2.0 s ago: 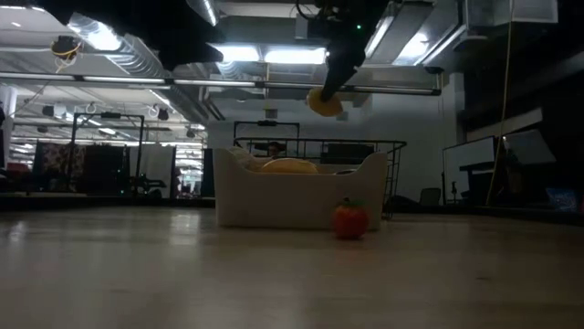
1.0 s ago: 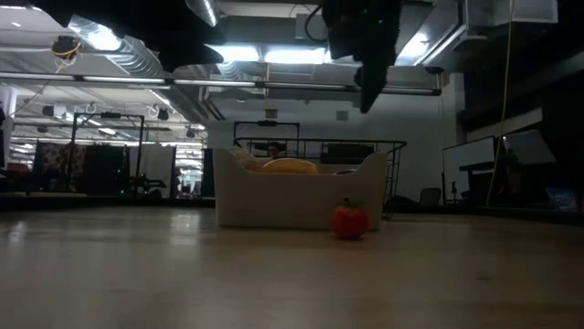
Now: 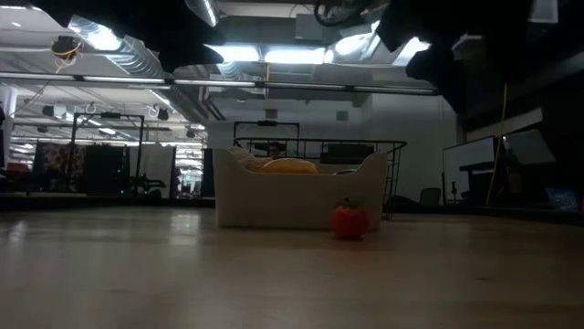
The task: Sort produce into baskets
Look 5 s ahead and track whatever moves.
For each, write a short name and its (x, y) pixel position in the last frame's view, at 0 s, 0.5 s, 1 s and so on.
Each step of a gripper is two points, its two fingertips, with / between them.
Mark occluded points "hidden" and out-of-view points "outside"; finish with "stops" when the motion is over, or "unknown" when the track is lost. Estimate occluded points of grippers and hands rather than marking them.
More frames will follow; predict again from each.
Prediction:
red apple: hidden hidden hidden hidden hidden hidden hidden (517, 174) (433, 150) (349, 126) (330, 149)
robot's right gripper: (514, 75)/(466, 107) outside/(574, 113) outside outside outside outside outside (503, 150)/(451, 153) (349, 109)/(342, 104) (331, 114)/(333, 110) (324, 110)/(326, 108)

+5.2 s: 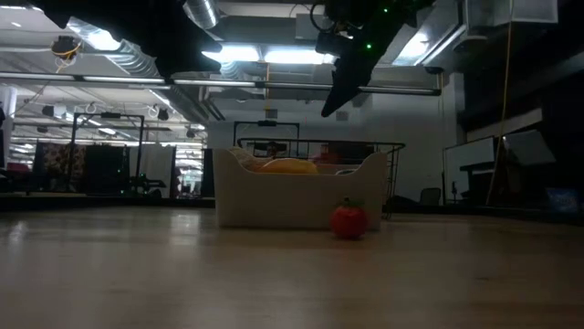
robot's left gripper: (221, 68)/(221, 52) (204, 39)/(200, 25) (173, 55)/(167, 41) (159, 67)/(151, 54) (157, 64)/(143, 51) (157, 68)/(143, 55) (157, 72)/(142, 59) (157, 79)/(142, 68) stops
robot's right gripper: (324, 110)/(326, 108) (323, 108)/(325, 106) (332, 71)/(334, 89) (347, 6)/(374, 62) (344, 55)/(406, 106) (330, 90)/(403, 137) (313, 123)/(389, 163) (319, 174)/(400, 199) (305, 198)/(386, 223) (324, 205)/(370, 218) (333, 207)/(361, 215)

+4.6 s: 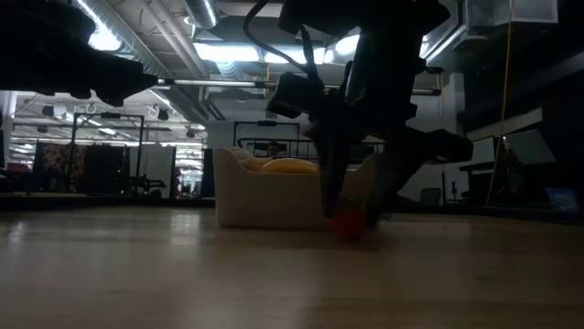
small red tomato with green stem: (349, 220) (349, 220) (344, 187) (339, 154) (334, 121) hidden hidden hidden hidden hidden hidden
robot's right gripper: (328, 206)/(367, 217) (333, 205)/(360, 213) (346, 125)/(368, 131) (320, 93)/(332, 96) (329, 115)/(341, 117) (334, 126)/(352, 128) (350, 75)/(362, 78) (383, 56)/(386, 61) (434, 77)/(434, 78) (461, 71)/(461, 72) (448, 88)/(447, 88)

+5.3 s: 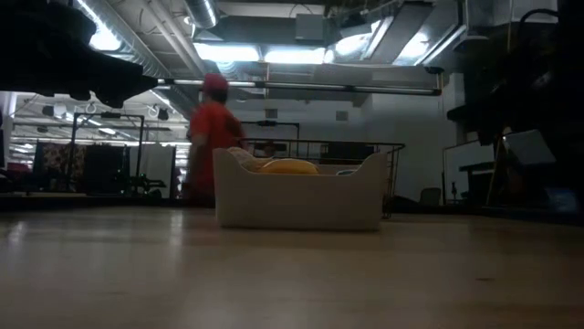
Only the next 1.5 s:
robot's right gripper: (449, 114)/(449, 114) (444, 128)/(444, 128) (456, 91)/(456, 91) (456, 88)/(456, 88)

